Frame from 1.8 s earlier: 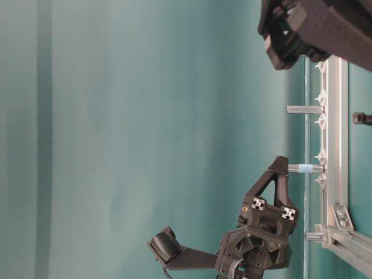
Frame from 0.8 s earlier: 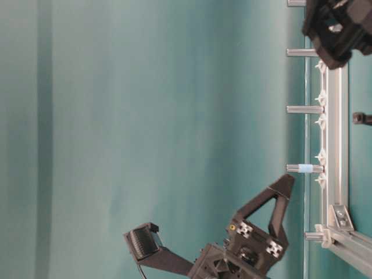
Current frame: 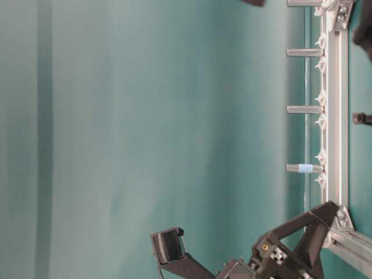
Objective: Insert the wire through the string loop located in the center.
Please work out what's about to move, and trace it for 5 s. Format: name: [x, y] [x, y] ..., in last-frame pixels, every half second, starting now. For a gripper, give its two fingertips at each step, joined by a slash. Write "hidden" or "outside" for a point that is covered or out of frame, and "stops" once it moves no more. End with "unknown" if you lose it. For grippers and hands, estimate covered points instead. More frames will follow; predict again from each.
left gripper: [335, 203]/[334, 204] [337, 205]/[335, 205] [337, 205]/[335, 205] [337, 205]/[335, 205] [337, 205]/[335, 205] [343, 205]/[332, 207] [345, 206]/[332, 207] [345, 206]/[333, 207] [349, 206]/[337, 208] stops

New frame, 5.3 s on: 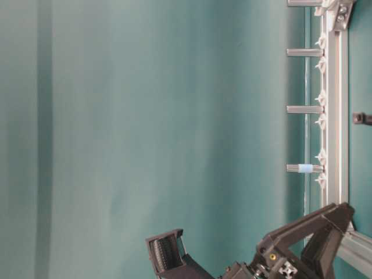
left gripper: [350, 206]/[338, 207] [349, 205]/[337, 205] [348, 203]/[335, 204] [351, 204]/[338, 204] [354, 206]/[341, 206] [360, 208]/[346, 204] [370, 208]/[353, 196] [371, 201]/[353, 190] outside outside outside

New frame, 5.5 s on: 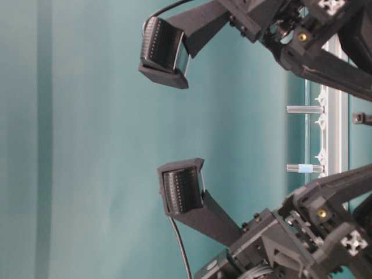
right gripper: outside outside outside outside [355, 46]/[371, 33] [357, 33]/[371, 19] stops

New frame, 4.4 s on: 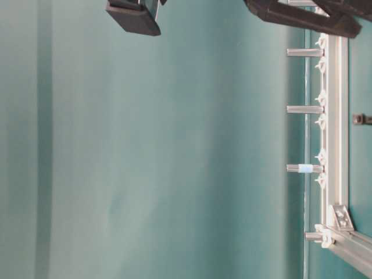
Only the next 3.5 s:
right gripper: [357, 33]/[371, 18] [357, 33]/[371, 18] [327, 50]/[343, 35] [256, 47]/[261, 30] outside outside outside outside

